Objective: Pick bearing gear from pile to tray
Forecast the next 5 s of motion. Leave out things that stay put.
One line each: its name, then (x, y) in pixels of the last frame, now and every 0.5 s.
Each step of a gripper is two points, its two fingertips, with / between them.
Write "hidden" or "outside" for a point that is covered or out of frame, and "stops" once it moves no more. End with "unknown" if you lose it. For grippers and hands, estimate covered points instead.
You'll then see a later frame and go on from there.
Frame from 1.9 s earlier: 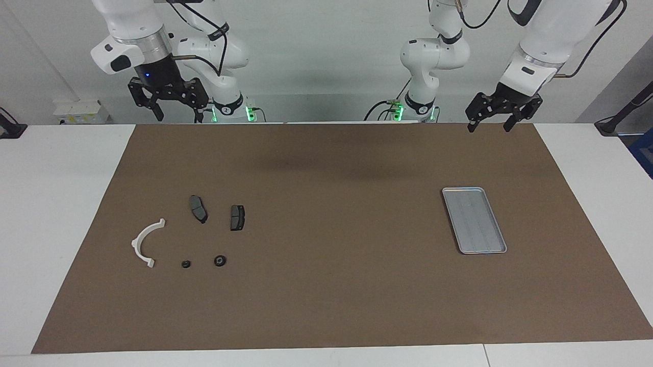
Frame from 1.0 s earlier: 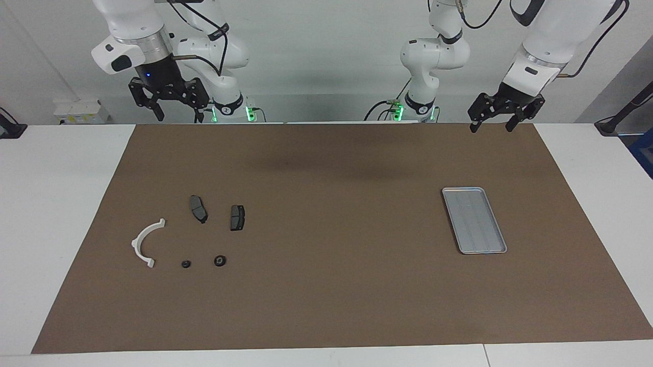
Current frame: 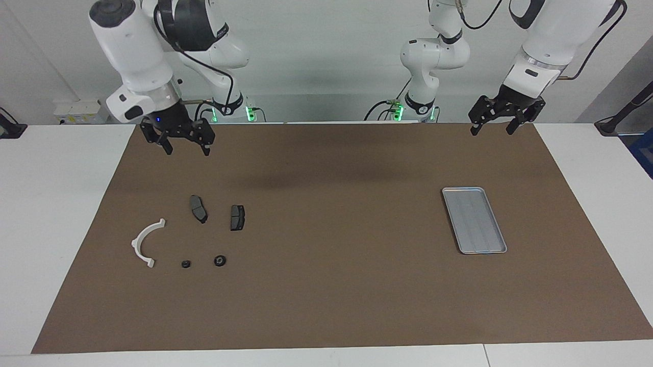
larger black bearing gear: (219, 261) (219, 261) (219, 261) (219, 261) (219, 261) (219, 261) (219, 260) (248, 227) (284, 203) (340, 204) (346, 218)
robot's left gripper: (476, 134)/(509, 132) (471, 135)/(504, 133) (470, 140)/(502, 139) (468, 143)/(500, 142) (467, 144)/(499, 143) (466, 144)/(498, 142) (466, 144)/(498, 143) (466, 145)/(498, 144) (480, 152)/(512, 149) (490, 151)/(521, 149) (489, 152)/(520, 150)
robot's right gripper: (178, 177)/(211, 180) (191, 225)/(220, 229) (198, 245)/(225, 253) (211, 254)/(238, 263) (206, 257)/(232, 266) (211, 257)/(229, 264) (214, 258)/(224, 261) (225, 224)/(237, 228) (313, 189)/(322, 195) (337, 203)/(345, 209) (343, 216)/(350, 222)

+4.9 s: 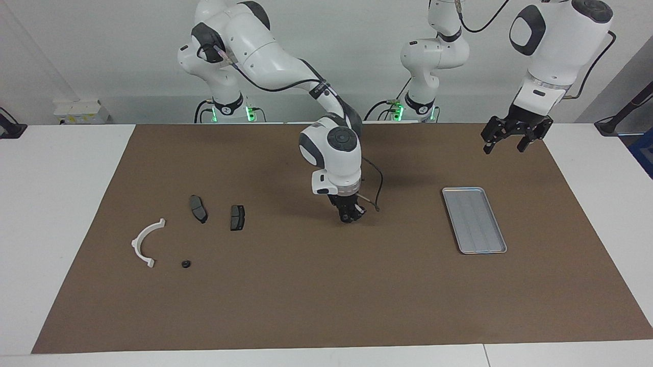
larger black bearing gear: (346, 218) (346, 219) (346, 219) (346, 219) (346, 219) (346, 219) (346, 219) (346, 219) (346, 219) (417, 212) (479, 204)
smaller black bearing gear: (186, 264) (186, 264) (186, 264) (186, 264) (186, 264) (186, 264) (186, 264) (186, 264) (186, 264) (192, 245) (232, 216)
robot's left gripper: (489, 152)/(520, 149) (486, 153)/(518, 151) (462, 155)/(492, 151) (378, 185)/(406, 177) (341, 220)/(366, 211) (324, 211)/(350, 204) (333, 217)/(358, 210) (334, 221)/(359, 214) (341, 222)/(351, 219) (397, 224)/(408, 220) (487, 202)/(499, 202)
robot's right gripper: (342, 216)/(350, 221) (343, 218)/(351, 224) (309, 209)/(331, 227) (198, 225)/(230, 233) (168, 251)/(198, 257) (167, 256)/(193, 266) (170, 261)/(194, 271) (178, 265)/(191, 270) (183, 266)/(189, 269) (177, 253)/(184, 255) (229, 204)/(237, 208)

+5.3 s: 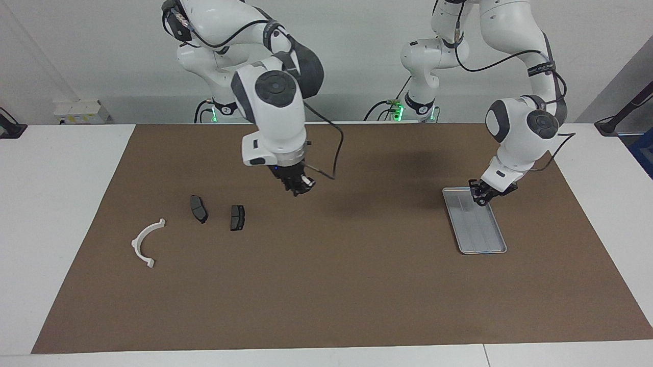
larger black bearing gear: (481, 202) (470, 201) stops
smaller black bearing gear: (296, 193) (331, 193) (350, 216) (350, 218) (350, 218) (350, 218) (350, 218) (350, 218) (350, 218) (356, 220) (402, 223)
robot's left gripper: (476, 201)/(487, 200) (462, 199)/(472, 199) (461, 198)/(482, 198) (460, 198)/(489, 195) (440, 201)/(468, 195) (373, 208)/(400, 201) (341, 222)/(366, 215) (341, 222)/(366, 215) (339, 220)/(359, 215) (346, 220)/(353, 219) (404, 226)/(411, 224)
robot's right gripper: (290, 189)/(297, 194) (334, 198)/(339, 203) (346, 216)/(351, 221) (345, 219)/(351, 225) (320, 215)/(339, 234) (252, 220)/(278, 235) (203, 229)/(233, 238) (185, 229)/(218, 232) (152, 178)/(189, 179) (163, 143)/(200, 143) (168, 136)/(204, 136)

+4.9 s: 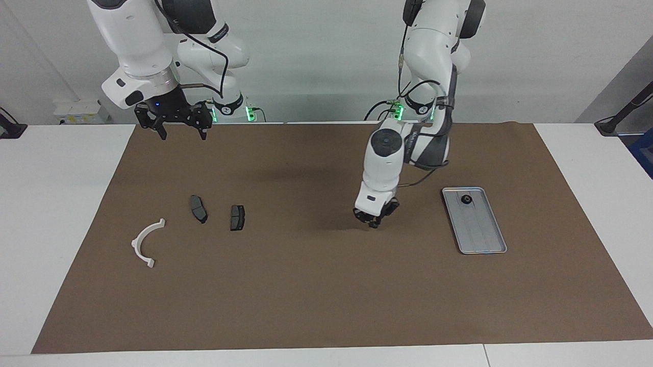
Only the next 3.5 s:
smaller black bearing gear: (373, 224) (466, 220) (471, 222) stops
robot's left gripper: (371, 226)/(378, 224) (481, 221)/(488, 220) (474, 223)/(481, 222) (471, 223)/(477, 222) (466, 224)/(488, 223) (510, 187)/(542, 182) (498, 134)/(531, 128) (494, 136)/(527, 132)

